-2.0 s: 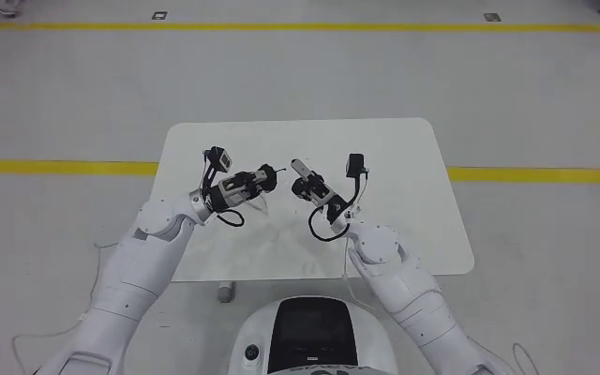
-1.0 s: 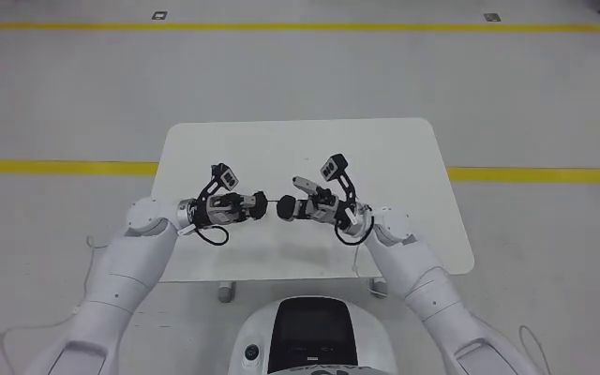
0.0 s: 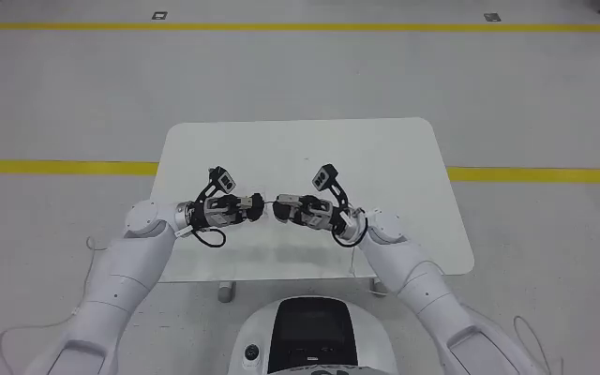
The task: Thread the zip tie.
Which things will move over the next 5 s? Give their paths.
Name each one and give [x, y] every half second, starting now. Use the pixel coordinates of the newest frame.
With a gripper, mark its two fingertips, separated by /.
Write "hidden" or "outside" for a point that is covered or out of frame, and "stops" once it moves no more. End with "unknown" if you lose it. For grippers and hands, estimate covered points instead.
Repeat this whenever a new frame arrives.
robot's left gripper: [264, 203]/[264, 203] [264, 203]/[264, 203] [264, 203]/[264, 203] [264, 203]/[264, 203] [264, 203]/[264, 203] [270, 208]/[262, 194] [268, 220]/[250, 188] [270, 221]/[253, 189] [272, 215]/[262, 194] [271, 210]/[267, 198] [272, 209]/[269, 202]
robot's right gripper: [278, 195]/[273, 205] [275, 199]/[273, 202] [274, 199]/[274, 200] [274, 198]/[273, 201] [273, 200]/[273, 201] [276, 198]/[276, 198] [278, 194]/[278, 194] [271, 200]/[271, 200] [277, 201]/[276, 202] [275, 206]/[275, 206] [272, 208]/[272, 208]

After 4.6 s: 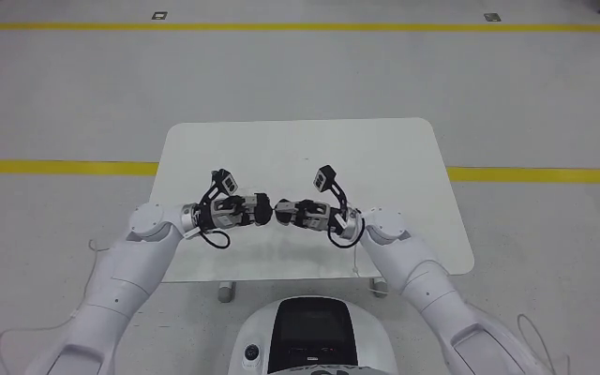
black zip tie: [258, 208] [257, 209] [257, 209] [257, 209] [257, 209] [255, 208] [251, 206] [224, 189] [201, 175] [191, 171] [191, 171]
robot's left gripper: [272, 210]/[267, 199] [272, 210]/[269, 202] [272, 210]/[270, 204] [272, 209]/[272, 208] [273, 209]/[272, 208] [270, 206]/[270, 206] [271, 207]/[271, 206] [243, 176]/[243, 176] [208, 167]/[208, 166] stops
robot's right gripper: [274, 206]/[274, 207] [272, 208]/[272, 208] [273, 208]/[273, 208] [274, 207]/[274, 208] [274, 207]/[274, 207] [290, 186]/[281, 205] [302, 181]/[284, 212] [302, 181]/[284, 212] [302, 181]/[284, 212] [261, 177]/[271, 204] [222, 196]/[260, 203]

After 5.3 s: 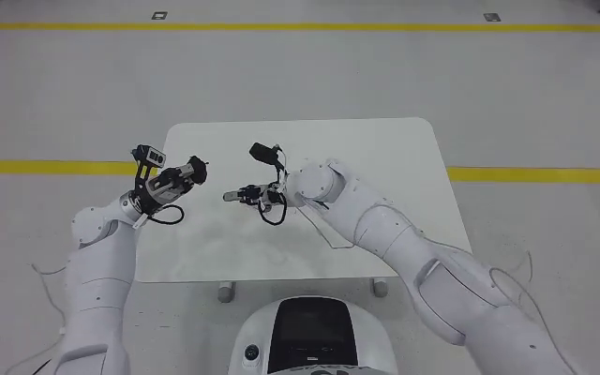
robot's right gripper: [222, 196]/[260, 203] [219, 192]/[260, 194] [218, 199]/[261, 195] [220, 200]/[265, 190] [236, 195]/[247, 193] [245, 190]/[245, 190] [250, 197]/[250, 197] [253, 199]/[254, 199] [256, 202]/[256, 202] [259, 208]/[259, 208] [263, 214]/[263, 213]

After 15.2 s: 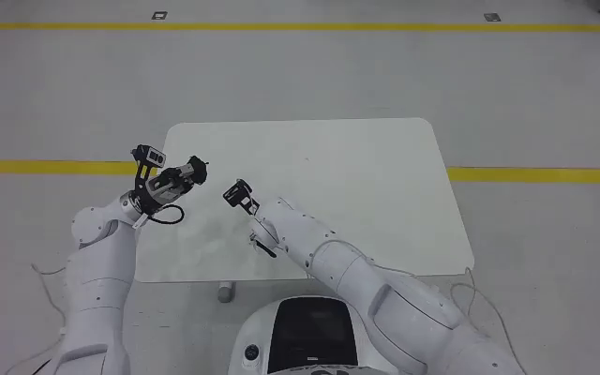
robot's right gripper: [262, 216]/[262, 216] [261, 216]/[261, 216] [261, 217]/[261, 217] [257, 221]/[265, 214] [259, 221]/[264, 217] [260, 221]/[263, 219] [257, 215]/[257, 215] [251, 212]/[251, 211] [248, 214]/[248, 213] [260, 210]/[260, 209] [247, 214]/[247, 214]

